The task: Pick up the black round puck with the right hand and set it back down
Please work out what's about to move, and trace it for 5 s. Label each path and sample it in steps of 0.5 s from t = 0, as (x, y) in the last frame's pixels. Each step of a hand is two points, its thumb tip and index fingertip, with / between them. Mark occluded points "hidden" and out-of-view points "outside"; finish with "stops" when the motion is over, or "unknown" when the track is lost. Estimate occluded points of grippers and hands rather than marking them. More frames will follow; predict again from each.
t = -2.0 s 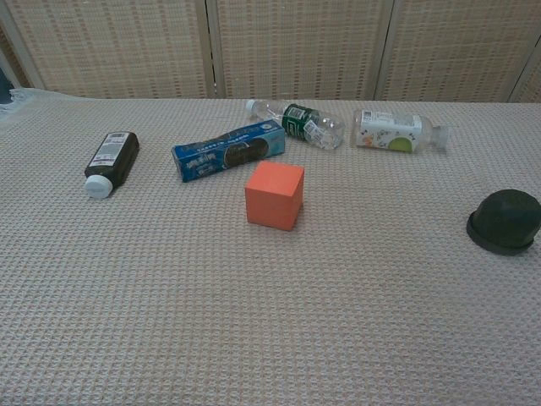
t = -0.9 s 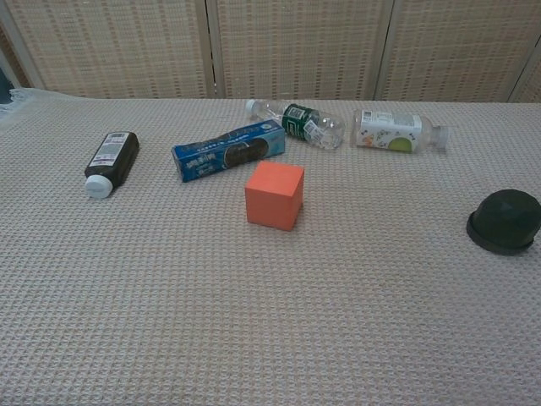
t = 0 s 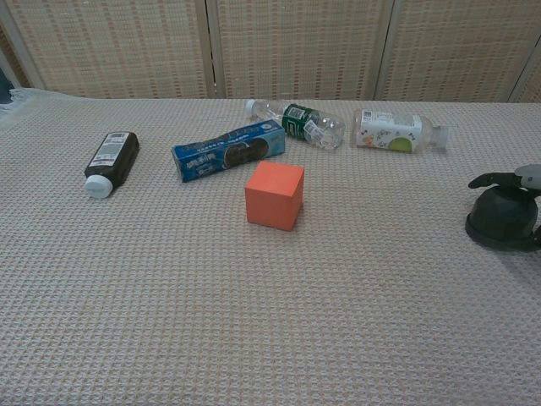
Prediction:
black dome-shaped cover: (504, 213) (502, 212) (507, 217) (506, 217) (503, 217) (480, 164) (504, 118) (512, 150) (508, 161) (526, 155) (517, 163)
black round base tray: (500, 228) (498, 228) (500, 232) (499, 233) (497, 233) (471, 178) (493, 131) (504, 165) (498, 177) (519, 168) (509, 178)
right robot hand: (516, 245)/(469, 186) (511, 244)/(466, 184) (519, 244)/(470, 182) (518, 242)/(462, 189) (513, 240)/(467, 213) (489, 193)/(445, 152) (516, 151)/(467, 100) (526, 180)/(476, 137) (521, 189)/(471, 150) (531, 181)/(491, 143) (526, 188)/(481, 152)

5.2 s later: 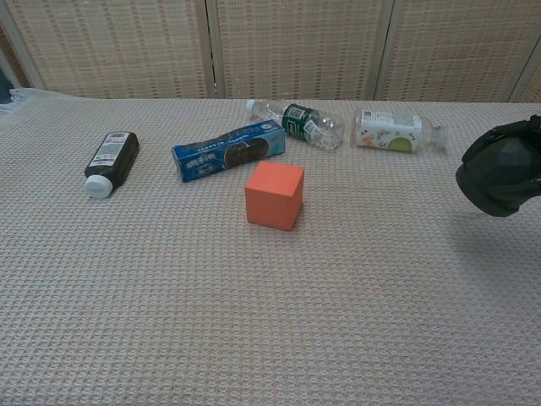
black dome-shaped cover: (501, 171) (524, 172) (534, 204) (529, 221) (533, 229) (536, 231) (536, 232) (536, 232) (536, 232) (535, 231) (534, 220)
black round base tray: (489, 188) (517, 188) (528, 219) (525, 235) (527, 243) stops
right robot hand: (516, 195)/(463, 160) (538, 198)/(490, 162) (539, 228)/(499, 194) (539, 244)/(493, 213) (539, 250)/(491, 216) (539, 242)/(485, 196) (539, 228)/(486, 182) (539, 222)/(495, 184) (539, 223)/(506, 196) (539, 223)/(515, 203) (539, 210)/(519, 191)

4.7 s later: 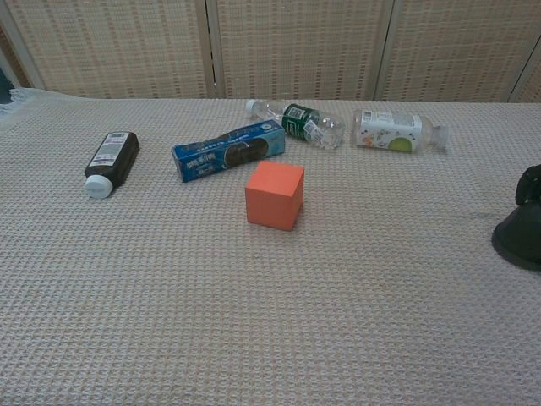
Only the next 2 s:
black dome-shaped cover: (534, 231) (534, 212) hidden hidden hidden
right robot hand: (539, 222)/(518, 203) (539, 202)/(520, 183) outside outside outside

